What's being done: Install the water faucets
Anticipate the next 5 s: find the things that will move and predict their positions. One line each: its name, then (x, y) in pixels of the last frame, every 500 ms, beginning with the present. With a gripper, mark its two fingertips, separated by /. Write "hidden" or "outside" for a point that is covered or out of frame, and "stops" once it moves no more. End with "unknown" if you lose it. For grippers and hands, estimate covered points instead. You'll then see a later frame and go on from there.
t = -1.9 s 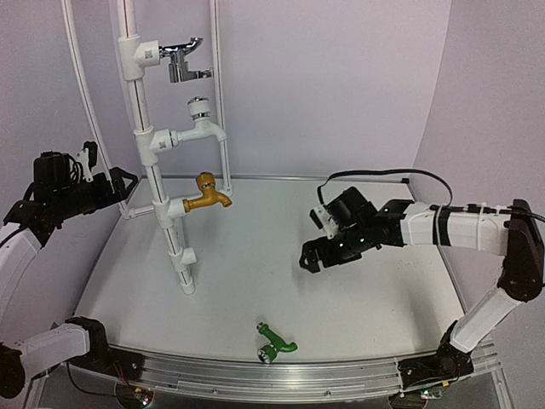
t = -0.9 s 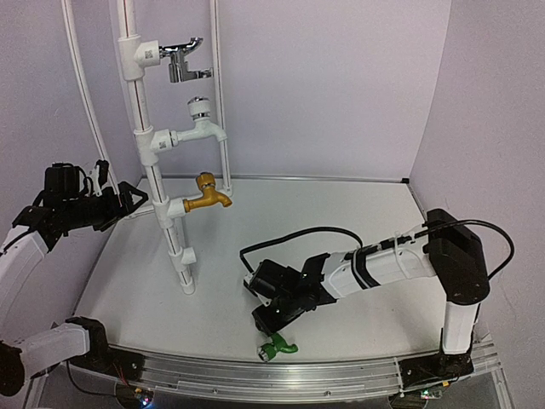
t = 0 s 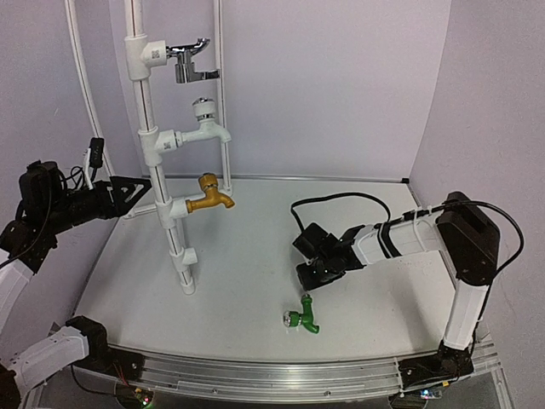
white pipe frame with three faucets: (164, 136) (160, 136) (160, 136) (160, 136) (163, 136) (172, 137) (184, 138) (196, 140) (202, 141) stops
left gripper: (152, 184)/(141, 180) (151, 184)/(143, 177) (161, 184)/(153, 178) (166, 182)/(160, 178) (171, 181)/(165, 178) (176, 183)/(172, 179) (183, 181)/(178, 178) (176, 172)/(171, 169) (171, 168)/(165, 165) (176, 171)/(170, 169) (180, 173)/(173, 170)
right gripper: (302, 287)/(307, 286) (261, 247)/(272, 243) (226, 204)/(233, 200) (204, 185)/(209, 181) (197, 182)/(202, 178) (204, 186)/(210, 181) (213, 189)/(221, 184) (208, 207)/(224, 199) (245, 187)/(265, 180) (289, 163)/(304, 160) (295, 171)/(308, 169)

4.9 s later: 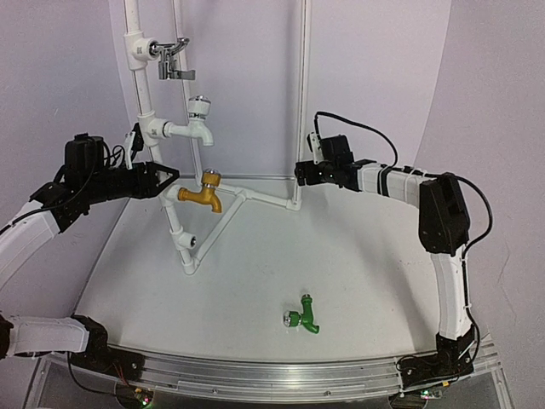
green faucet: (303, 316) (303, 316) (303, 316) (303, 316) (303, 316) (303, 316) (303, 313) (304, 303) (303, 282) (293, 256) (275, 248)
white pipe frame with three faucets: (201, 139) (202, 137) (214, 139) (232, 142) (236, 140) (248, 136) stops
left gripper: (180, 173)/(173, 170) (181, 171)/(174, 168) (190, 172)/(184, 170) (204, 176)/(198, 174) (209, 174)/(203, 171) (219, 172)/(212, 169) (214, 179)/(207, 176) (205, 184)/(200, 181) (210, 200)/(206, 196) (231, 223)/(228, 219) (239, 234)/(235, 226)
right gripper: (295, 172)/(309, 170) (294, 161)/(304, 159) (306, 160)/(314, 159) (327, 167)/(335, 165) (330, 190)/(344, 185) (316, 232)/(339, 227) (291, 281)/(319, 277) (296, 282)/(312, 279) (292, 267)/(300, 262) (273, 244)/(277, 230) (251, 240)/(254, 223)

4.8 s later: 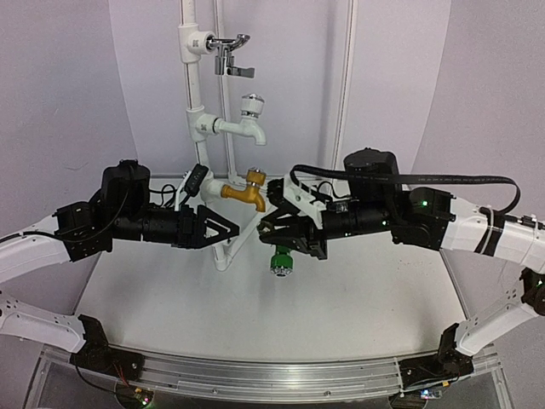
green faucet: (283, 248) (263, 249) (253, 251) (244, 247) (241, 243) (245, 238) (253, 231) (257, 225) (258, 228) (294, 222) (320, 233)
left gripper: (239, 231)/(237, 228) (238, 239)/(232, 224) (237, 243)/(232, 226) (230, 236)/(228, 232) (226, 234)/(224, 229) (221, 231)/(220, 224) (224, 228)/(227, 217) (227, 222)/(230, 210) (230, 225)/(233, 213) (212, 196)/(205, 184) (191, 151)/(158, 141)
right gripper: (260, 239)/(261, 222) (239, 243)/(242, 226) (228, 245)/(232, 229) (228, 262)/(248, 209) (263, 246)/(283, 212) (263, 242)/(271, 227) (253, 234)/(266, 215) (250, 229)/(262, 210) (245, 230)/(254, 216) (280, 223)/(289, 215) (305, 235)/(313, 224)

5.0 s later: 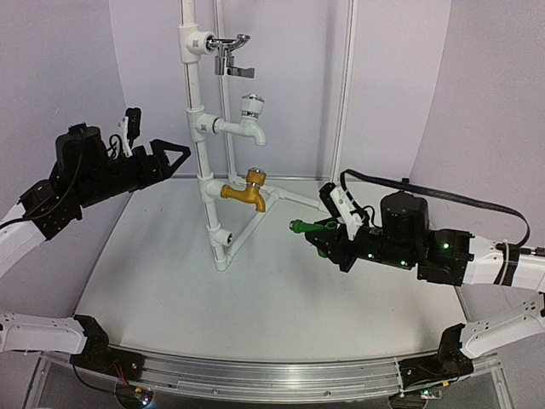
green faucet: (320, 233) (294, 254) (270, 260) (261, 257) (258, 255) (255, 250) (252, 245) stops
left gripper: (191, 151)/(158, 141) (215, 165)/(188, 151) (223, 164)/(198, 151) (224, 164)/(202, 152) (221, 164)/(203, 155) (219, 166)/(202, 158) stops
right gripper: (305, 235)/(313, 224) (282, 255)/(288, 243) (261, 261)/(264, 246) (253, 257)/(256, 243) (250, 256)/(252, 243) (246, 251)/(249, 238) (243, 246)/(246, 233) stops

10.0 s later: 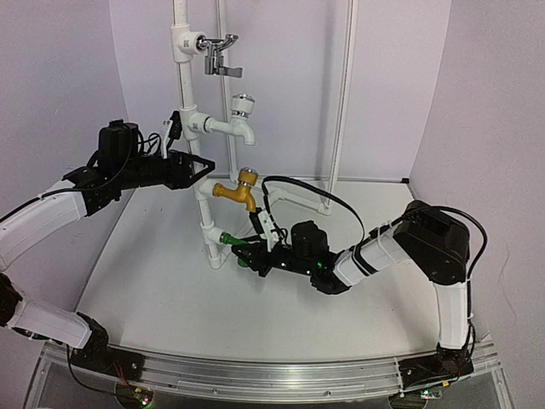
right gripper: (231, 248)/(238, 240) (231, 246)/(238, 240) (230, 245)/(237, 239) (229, 243)/(236, 238) (228, 241)/(235, 237) (228, 237)/(235, 239) (231, 233)/(234, 245) (249, 230)/(258, 233) (267, 226)/(281, 221) (277, 240)/(291, 217) (267, 270)/(271, 231)

